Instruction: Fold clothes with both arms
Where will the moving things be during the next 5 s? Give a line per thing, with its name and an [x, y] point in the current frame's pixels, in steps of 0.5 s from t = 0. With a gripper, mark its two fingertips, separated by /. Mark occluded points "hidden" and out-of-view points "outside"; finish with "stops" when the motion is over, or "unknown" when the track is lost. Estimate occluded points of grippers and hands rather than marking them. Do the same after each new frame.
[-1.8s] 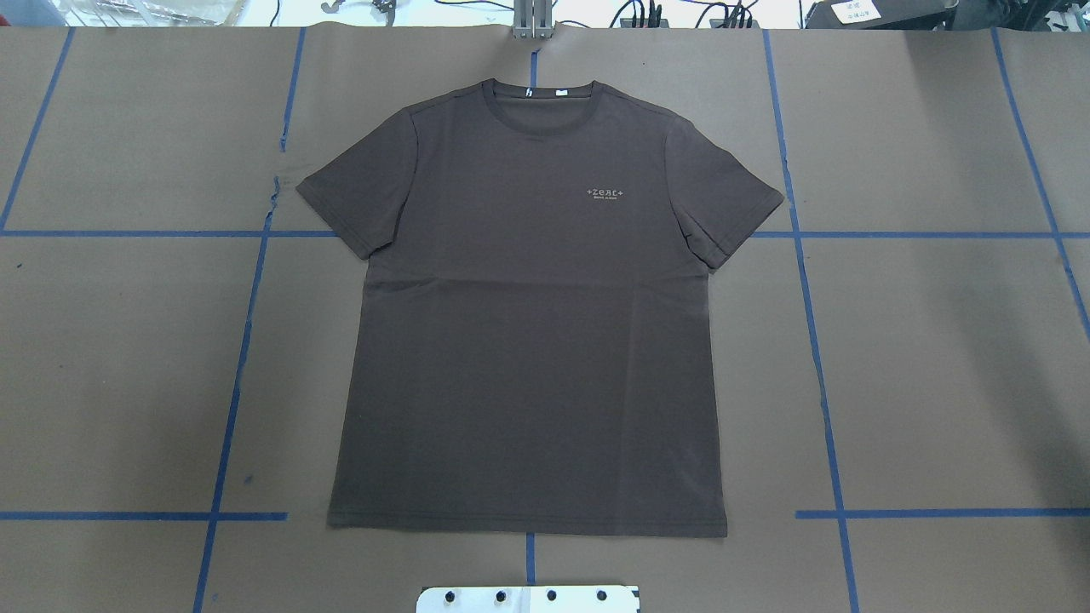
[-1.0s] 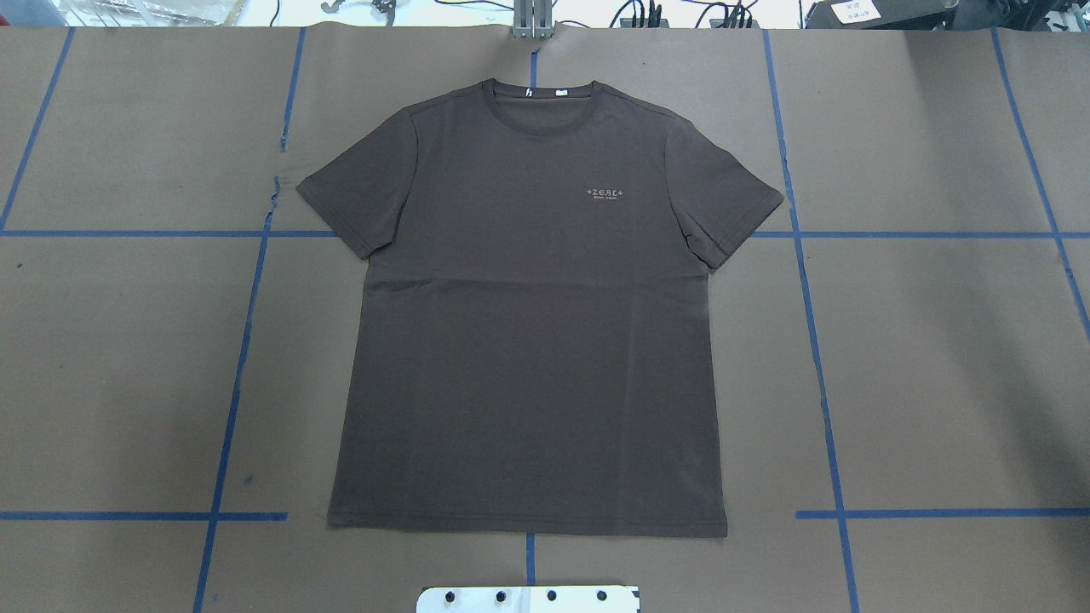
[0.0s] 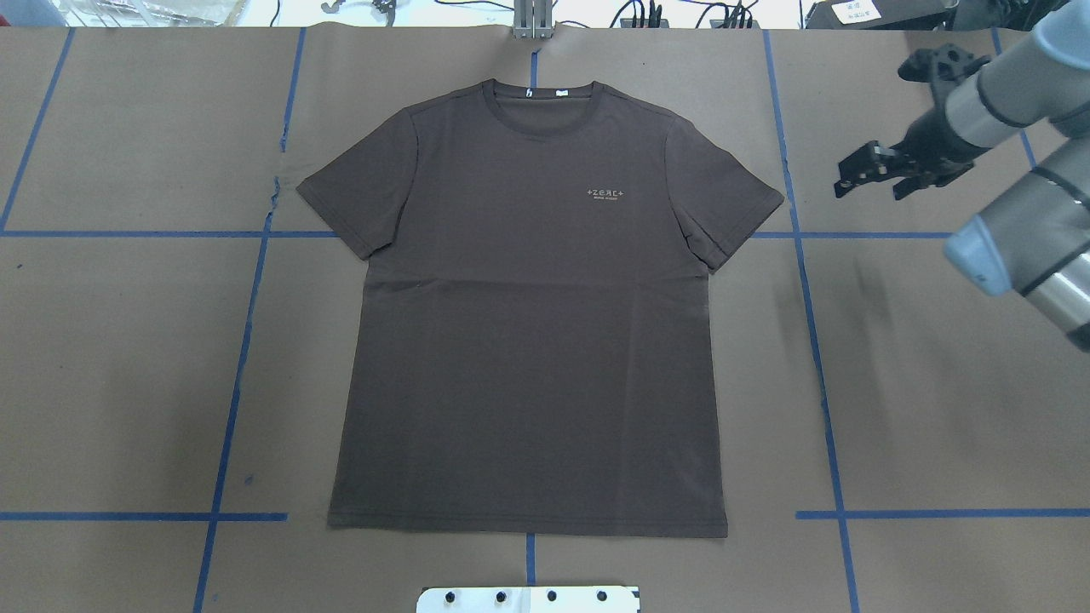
robot's left gripper: outside outside outside outside outside outside outside outside outside outside [36, 181]/[84, 178]
robot's right gripper: [836, 194]/[892, 195] [759, 182]/[806, 193] [750, 187]/[791, 196] [755, 192]/[791, 199] [766, 196]/[780, 199] [751, 188]/[752, 188] [665, 181]/[666, 181] [650, 173]/[651, 174] [644, 160]/[652, 164] [631, 149]/[671, 169] [675, 162]/[729, 191]

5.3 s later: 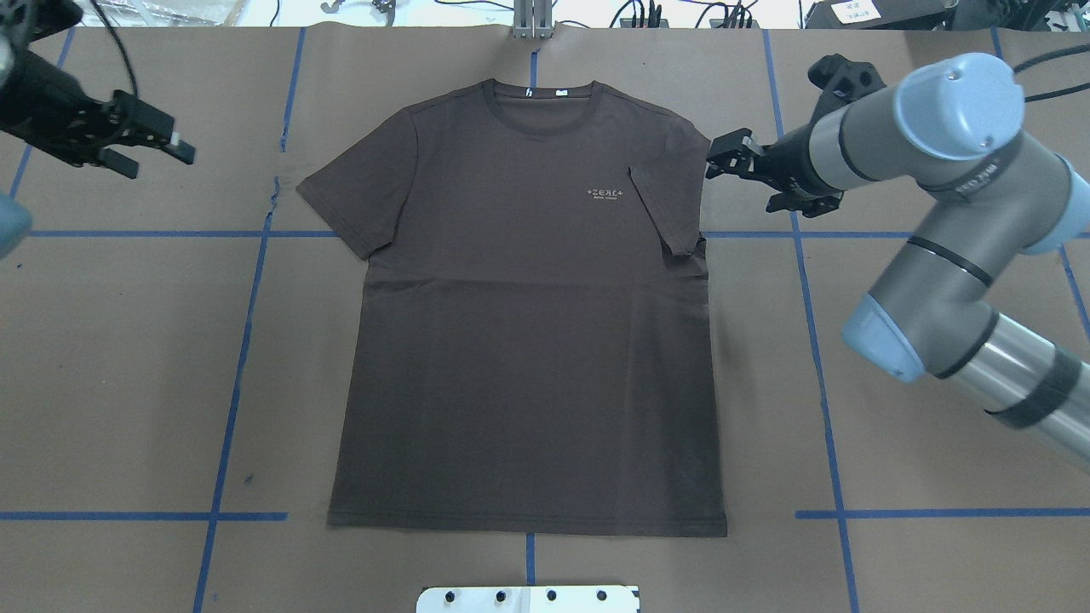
robot's left gripper: [144, 174]/[196, 162] [255, 177]/[311, 167] [291, 173]/[338, 169] [289, 176]/[329, 176] [288, 182]/[324, 181] [293, 185]/[322, 185] [301, 189]/[318, 189] [323, 184]/[324, 184] [365, 166]/[367, 166] [399, 161]/[401, 161] [410, 167]/[412, 167]
robot's right gripper: [711, 175]/[767, 205] [749, 181]/[805, 213] [753, 184]/[810, 215] [753, 186]/[809, 218] [748, 184]/[804, 215] [749, 184]/[805, 216] [749, 184]/[805, 216] [747, 183]/[804, 215] [746, 184]/[802, 215] [742, 191]/[798, 221] [735, 196]/[792, 225]

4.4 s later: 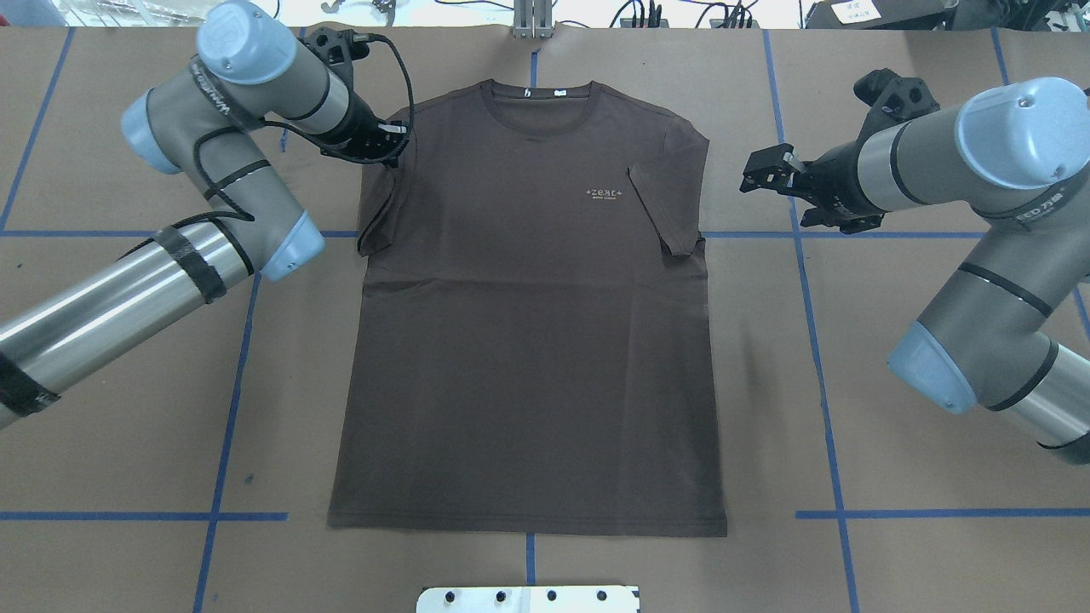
robot's left gripper: [393, 163]/[394, 163] [405, 163]/[407, 163] [403, 173]/[441, 168] [389, 209]/[432, 202] [374, 229]/[418, 221] [373, 239]/[418, 231] [376, 246]/[420, 238] [376, 247]/[421, 239] [375, 247]/[420, 239] [355, 270]/[400, 259] [319, 388]/[358, 373]
robot's right gripper: [744, 188]/[800, 219] [736, 196]/[793, 226] [725, 201]/[781, 230] [676, 300]/[734, 324] [645, 424]/[701, 456] [669, 482]/[712, 511] [688, 500]/[733, 529] [701, 512]/[739, 538] [723, 531]/[727, 533] [723, 527]/[724, 528] [724, 509]/[725, 510]

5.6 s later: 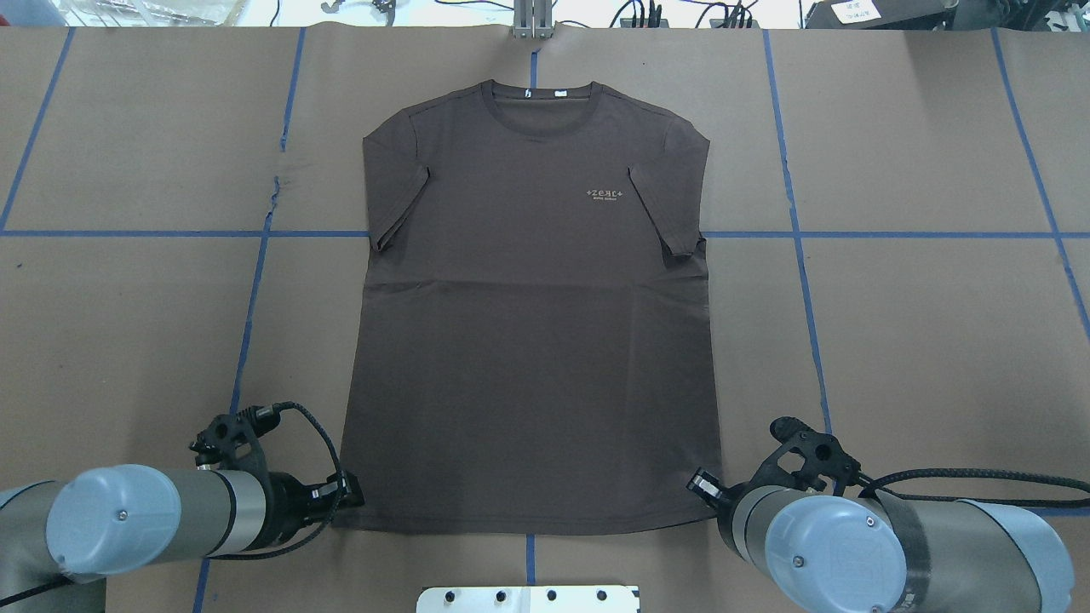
dark brown T-shirt: [533, 315] [533, 315] [533, 315] [533, 315] [533, 315] [535, 317] [537, 319] [539, 292] [539, 243] [533, 225] [529, 217]
robot's left gripper: [333, 507]/[363, 492] [332, 528]/[362, 514] [325, 531]/[357, 516] [337, 525]/[345, 522] [352, 527]/[354, 526] [384, 548]/[385, 547] [370, 554]/[371, 553] [386, 386]/[387, 386] [367, 232]/[368, 232] [363, 166]/[364, 165] [358, 156]/[359, 155]
robot's right gripper: [724, 507]/[725, 508] [725, 507]/[726, 508] [725, 507]/[726, 508] [725, 507]/[726, 508] [724, 507]/[725, 508] [742, 507]/[743, 508] [757, 497]/[758, 498] [725, 363]/[726, 364] [716, 210]/[717, 211] [694, 152]/[695, 153] [691, 141]/[691, 142]

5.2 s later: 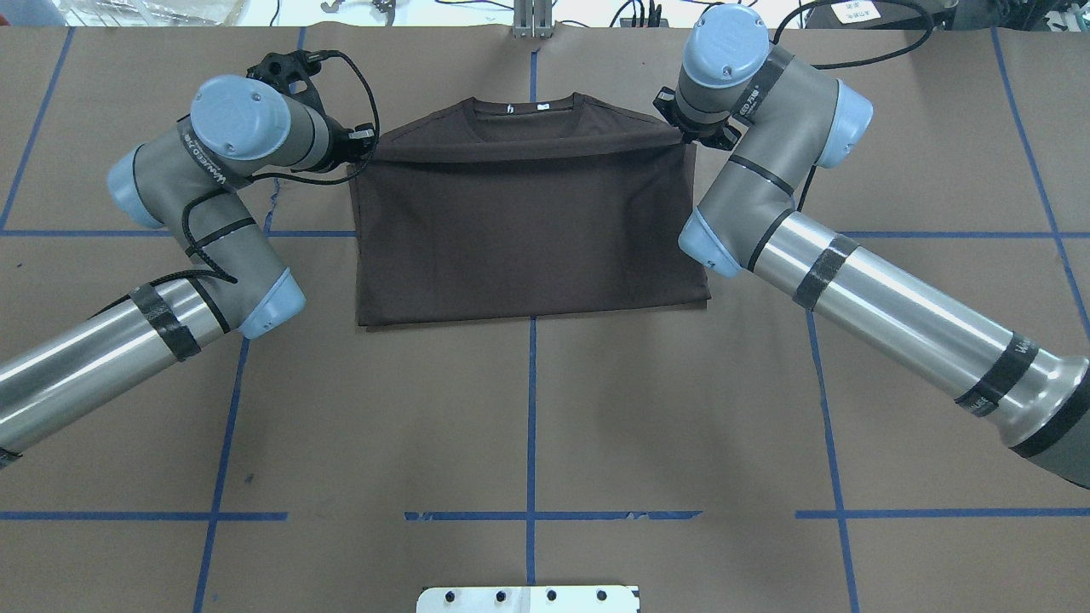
dark brown T-shirt: [528, 215] [528, 215] [528, 215] [528, 215] [528, 215] [528, 215] [528, 215] [537, 242] [598, 352] [639, 427] [639, 427]
robot's left gripper: [355, 156]/[356, 156] [352, 160]/[362, 157] [350, 159]/[376, 149] [347, 155]/[373, 146] [343, 157]/[369, 148] [343, 158]/[369, 149] [343, 158]/[369, 149] [343, 159]/[369, 150] [349, 158]/[375, 149] [360, 169]/[386, 158] [384, 251]/[411, 235]
robot's right gripper: [689, 140]/[690, 141] [677, 142]/[682, 144] [672, 164]/[698, 180] [693, 253]/[723, 275] [683, 281]/[712, 302] [688, 281]/[715, 300] [693, 287]/[710, 299] [691, 328]/[692, 328] [747, 532]/[748, 533] outside [727, 509]/[793, 560]

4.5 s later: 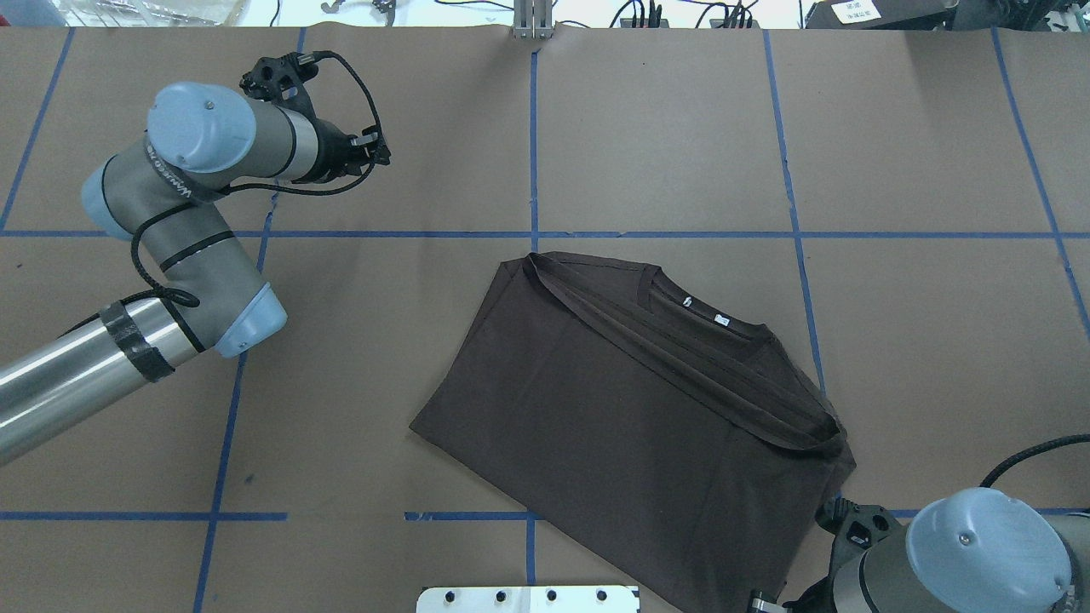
dark brown T-shirt: [639, 427] [639, 427] [639, 427] [639, 427] [639, 427] [639, 427] [635, 427] [630, 427] [577, 394] [539, 343] [512, 300]
robot's left gripper: [360, 168]/[386, 158] [384, 250]/[410, 234] [410, 371]/[438, 352] [409, 404]/[437, 386] [404, 423]/[433, 406] [410, 430]/[435, 415] [423, 427]/[428, 424] [412, 423]/[413, 422] [376, 317]/[377, 316] [390, 173]/[391, 172] [420, 120]/[423, 118]
robot's right gripper: outside [728, 510]/[793, 561] [721, 388]/[775, 441] [723, 367]/[774, 418] [730, 353]/[781, 404] [732, 348]/[783, 399] [735, 342]/[786, 394] [732, 339]/[781, 390] [729, 332]/[779, 385] [721, 327]/[770, 379] [690, 317]/[739, 370]

